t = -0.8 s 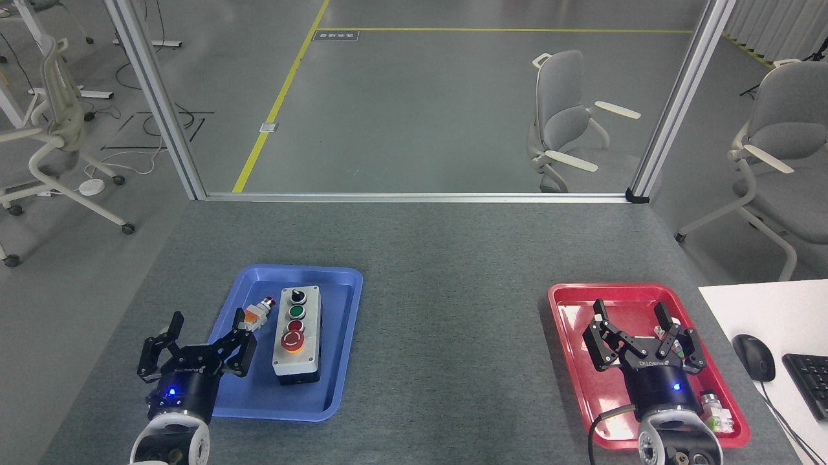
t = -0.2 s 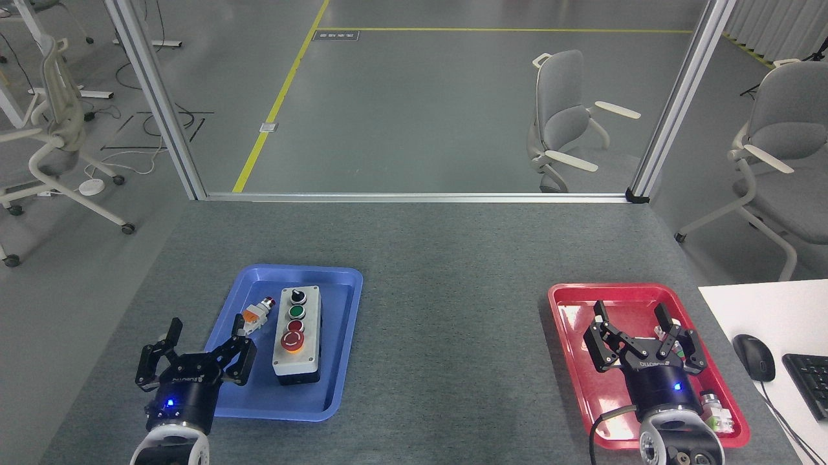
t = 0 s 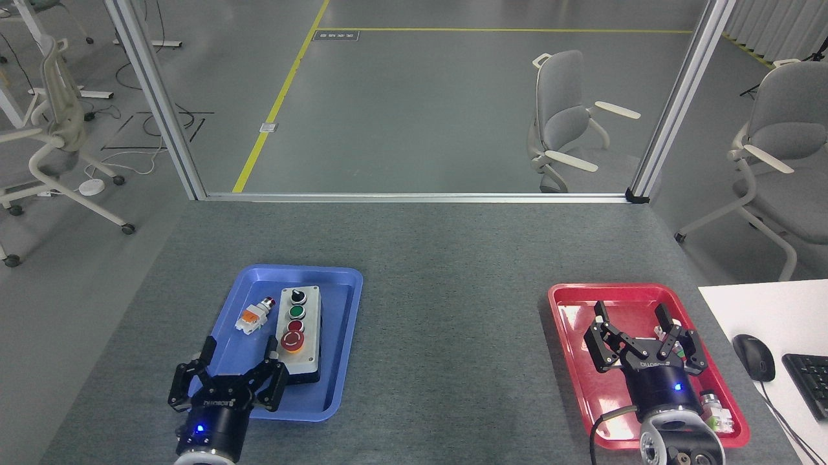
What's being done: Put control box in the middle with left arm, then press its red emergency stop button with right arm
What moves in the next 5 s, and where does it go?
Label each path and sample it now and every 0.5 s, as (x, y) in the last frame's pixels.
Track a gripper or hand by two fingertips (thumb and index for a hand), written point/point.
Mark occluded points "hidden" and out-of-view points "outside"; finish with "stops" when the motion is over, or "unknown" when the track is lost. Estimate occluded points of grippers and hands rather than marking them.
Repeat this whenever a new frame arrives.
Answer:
grey control box with buttons: (298, 335) (298, 335) (298, 335) (295, 333) (292, 331) (293, 327) (292, 310) (337, 293) (424, 323) (472, 345) (472, 352)
left robot hand: (272, 338)/(210, 338) (331, 362)/(271, 365) (335, 362)/(276, 366) (318, 361)/(259, 366) (309, 354)/(253, 359) (311, 341)/(260, 346) (310, 324)/(261, 328) (353, 312)/(303, 312) (435, 349)/(387, 333) (480, 374)/(434, 348) (480, 381)/(435, 351)
robot's left gripper: (209, 337)/(266, 335) (279, 365)/(332, 360) (274, 367)/(326, 361) (260, 364)/(312, 358) (248, 357)/(299, 351) (265, 344)/(305, 338) (288, 323)/(288, 323) (329, 299)/(329, 299) (441, 329)/(441, 329) (469, 354)/(469, 354) (447, 352)/(472, 370)

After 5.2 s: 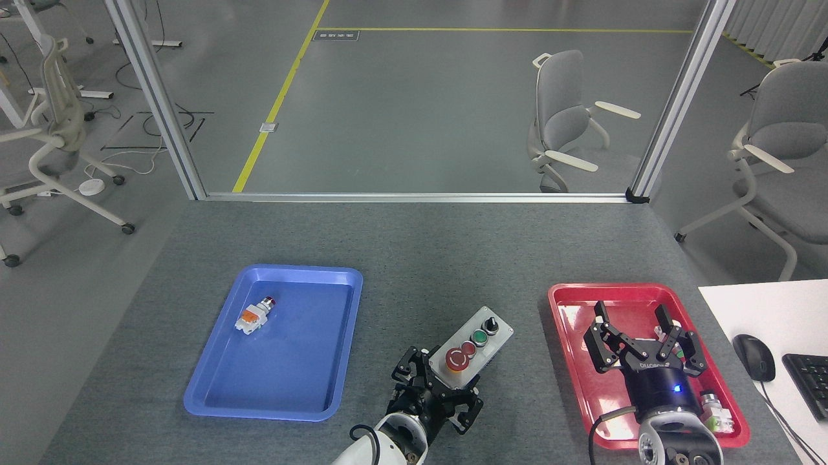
left robot hand: (476, 378)/(433, 350) (467, 408)/(421, 373) (379, 397)/(327, 370) (258, 342)/(198, 330) (225, 307)/(163, 308) (234, 303)/(174, 306) (234, 305)/(174, 308) (255, 337)/(198, 343) (261, 347)/(204, 354) stops
right robot hand: (599, 304)/(660, 306) (597, 305)/(658, 308) (597, 305)/(658, 308) (594, 302)/(654, 302) (580, 312)/(623, 294) (575, 354)/(570, 293) (507, 373)/(489, 315) (491, 392)/(469, 336) (479, 408)/(457, 355) (475, 412)/(451, 359) (492, 368)/(483, 330)
robot's left gripper: (435, 349)/(474, 377) (431, 374)/(472, 404) (336, 376)/(381, 399) (185, 323)/(240, 332) (166, 303)/(222, 300) (175, 305)/(230, 300) (176, 307)/(230, 303) (198, 341)/(250, 335) (206, 353)/(257, 346) stops
robot's right gripper: (654, 305)/(598, 303) (652, 305)/(597, 304) (652, 305)/(597, 303) (651, 301)/(596, 299) (605, 286)/(580, 291) (562, 291)/(562, 291) (483, 315)/(483, 315) (467, 336)/(467, 336) (453, 355)/(453, 355) (450, 364)/(450, 364) (473, 341)/(442, 370)

